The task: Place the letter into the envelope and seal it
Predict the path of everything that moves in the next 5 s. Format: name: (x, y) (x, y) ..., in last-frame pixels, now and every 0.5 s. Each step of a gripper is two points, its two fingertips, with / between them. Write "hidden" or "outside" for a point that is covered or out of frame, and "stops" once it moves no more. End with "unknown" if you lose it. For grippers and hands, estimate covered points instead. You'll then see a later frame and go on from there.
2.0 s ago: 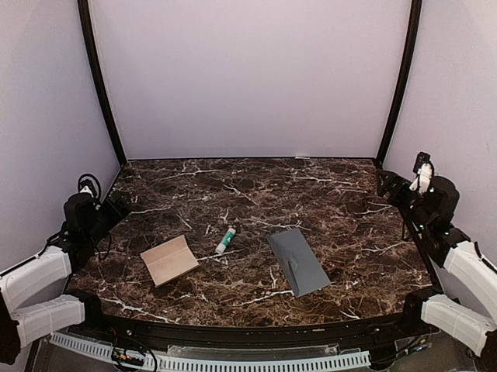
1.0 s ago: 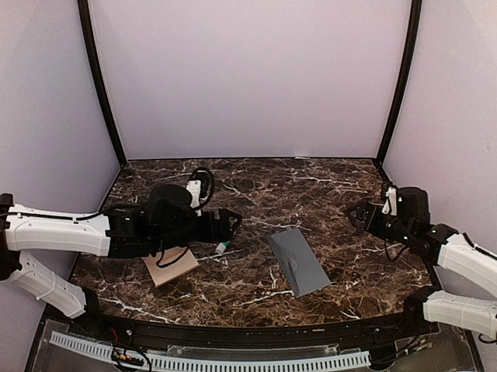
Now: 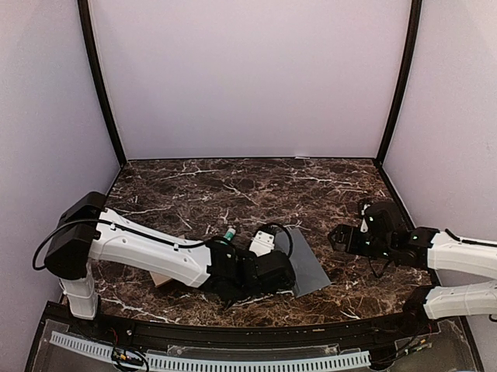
cream folded letter: (169, 260) hidden hidden (174, 261) (207, 253) (254, 231) (278, 226) (285, 223) (293, 222) (301, 221) (304, 219)
left gripper: (294, 284)/(292, 273) (236, 293)/(234, 281) (226, 284)/(223, 273) (217, 273)/(214, 266) (228, 254)/(226, 251) (268, 223)/(266, 220) (292, 216)/(289, 214) (297, 213)/(294, 211) (298, 212)/(292, 204) (299, 210)/(290, 197) (288, 209)/(277, 191)
right gripper: (328, 236)/(334, 229) (322, 242)/(328, 233) (321, 242)/(327, 233) (319, 239)/(327, 231) (311, 233)/(322, 226) (295, 241)/(310, 231) (298, 238)/(309, 221) (303, 240)/(314, 213) (308, 238)/(317, 221) (314, 236)/(319, 229) (311, 230)/(315, 228)

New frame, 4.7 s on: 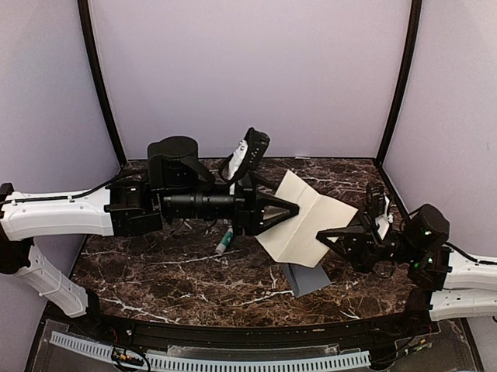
cream folded letter: (305, 220) (303, 217) (301, 216) (300, 218) (300, 221) (302, 215) (304, 209) (305, 207) (306, 206) (305, 204) (313, 198)
left gripper: (299, 209)/(289, 194) (278, 208)/(266, 188) (275, 217)/(264, 196) (288, 229)/(279, 215) (292, 229)/(287, 223) (294, 223)/(291, 221) (296, 218)/(294, 216) (297, 216)/(295, 214) (297, 216)/(295, 214) (297, 215)/(295, 214) (300, 217)/(292, 203)
right gripper: (316, 236)/(320, 233) (306, 225)/(310, 223) (300, 219)/(304, 218) (300, 222)/(304, 220) (300, 224)/(304, 222) (309, 225)/(320, 209) (311, 226)/(323, 209) (312, 225)/(323, 210) (310, 225)/(324, 208) (308, 220)/(316, 213) (313, 214)/(317, 211)

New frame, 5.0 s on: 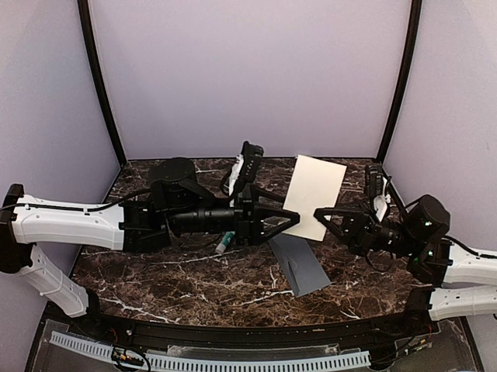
cream folded letter: (314, 198) (324, 198) (334, 201) (340, 202) (341, 202) (340, 202) (340, 202) (338, 197) (328, 188) (309, 180) (286, 182)
grey envelope: (298, 261) (298, 261) (298, 261) (298, 261) (298, 261) (298, 262) (297, 264) (292, 261) (274, 236) (256, 208) (250, 199)
left gripper: (300, 218)/(292, 202) (289, 215)/(281, 212) (293, 249)/(290, 240) (296, 272)/(296, 260) (299, 273)/(299, 267) (299, 273)/(299, 269) (297, 273)/(297, 270) (285, 270)/(285, 267) (263, 250)/(262, 247) (242, 226)/(241, 223) (234, 213)/(233, 211)
right gripper: (314, 213)/(318, 211) (324, 208)/(327, 206) (334, 212)/(336, 210) (340, 213)/(342, 212) (340, 212)/(342, 210) (340, 212)/(342, 210) (339, 212)/(342, 211) (337, 207)/(340, 206) (327, 198)/(329, 196) (309, 188)/(312, 187) (286, 190)/(288, 188)

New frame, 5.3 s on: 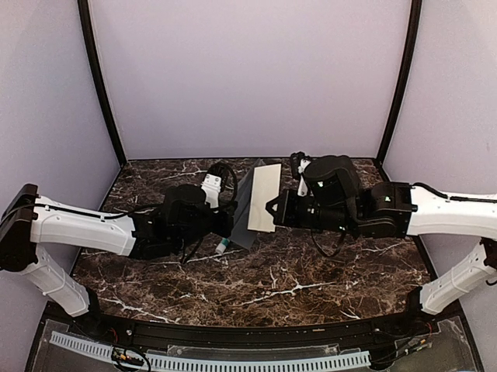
cream folded letter: (264, 198) (262, 204) (263, 202) (262, 203) (263, 206) (264, 208) (264, 210) (265, 213) stops
grey envelope: (252, 204) (256, 205) (257, 206) (259, 208) (262, 213) (266, 217) stops
left gripper: (237, 211)/(235, 208) (240, 207)/(238, 205) (242, 207)/(240, 205) (245, 209)/(244, 206) (249, 217)/(248, 215) (252, 225)/(250, 222) stops
right gripper: (266, 206)/(268, 205) (260, 214)/(262, 212) (257, 215)/(259, 214) (253, 218)/(255, 216) (252, 217)/(254, 215) (251, 217)/(254, 215) (251, 218)/(253, 217) (251, 220)/(254, 218) (253, 220)/(254, 215) (258, 221)/(256, 212) (260, 223)/(258, 212)

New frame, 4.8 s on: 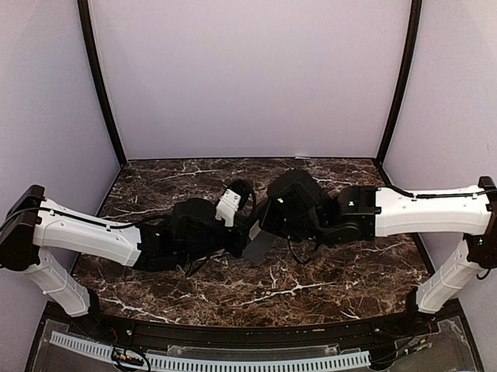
cream folded letter: (265, 214) (266, 217) (266, 221) (266, 222) hidden hidden (272, 223) (272, 223) (276, 222) (276, 217) (271, 205)
grey envelope: (268, 219) (269, 220) (269, 222) (269, 223) (269, 225) (269, 225) (271, 223) (272, 222) (276, 220) (275, 215) (270, 204)
left gripper: (253, 225)/(252, 222) (255, 225)/(253, 222) (258, 225)/(256, 222) (259, 225)/(258, 223) (260, 228)/(259, 225) (261, 227)/(259, 225) (260, 225)/(259, 223) (261, 224)/(259, 222) (261, 222)/(260, 220) (254, 218)/(252, 216) (249, 206)/(248, 203)
right gripper: (260, 222)/(258, 211) (259, 224)/(258, 213) (259, 224)/(259, 214) (259, 223)/(259, 215) (256, 222)/(257, 215) (259, 221)/(260, 212) (264, 213)/(268, 206) (271, 201)/(280, 197) (292, 214)/(302, 211) (308, 227)/(330, 215) (310, 217)/(333, 209)

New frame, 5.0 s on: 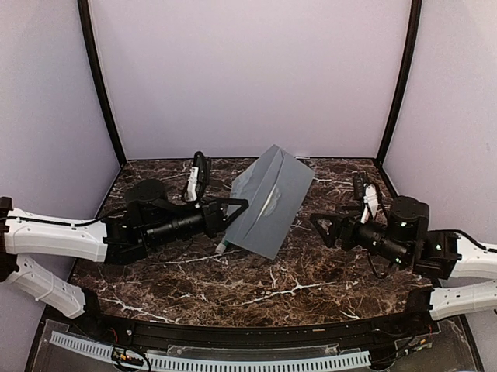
cream folded letter: (271, 203) (278, 241) hidden hidden hidden hidden hidden hidden hidden hidden hidden
grey envelope: (269, 202) (277, 240) (279, 254) (274, 255) stops
green and white glue stick: (225, 241) hidden (225, 241) (225, 241) hidden hidden (225, 241) (225, 241) (226, 241) (228, 241) (227, 227)
left gripper: (248, 204)/(247, 202) (266, 238)/(265, 235) (274, 265)/(274, 261) (298, 273)/(294, 264) (297, 270)/(292, 259) (250, 262)/(248, 251) (223, 260)/(222, 248) (228, 259)/(221, 250) (226, 254)/(220, 249) (226, 250)/(221, 247) (225, 237)/(221, 234)
right gripper: (310, 216)/(333, 208) (312, 225)/(324, 222) (310, 229)/(322, 225) (308, 232)/(320, 229) (310, 230)/(322, 227) (310, 232)/(322, 228) (305, 236)/(317, 232) (301, 240)/(313, 235) (300, 243)/(312, 237) (299, 245)/(311, 239) (295, 237)/(307, 232)

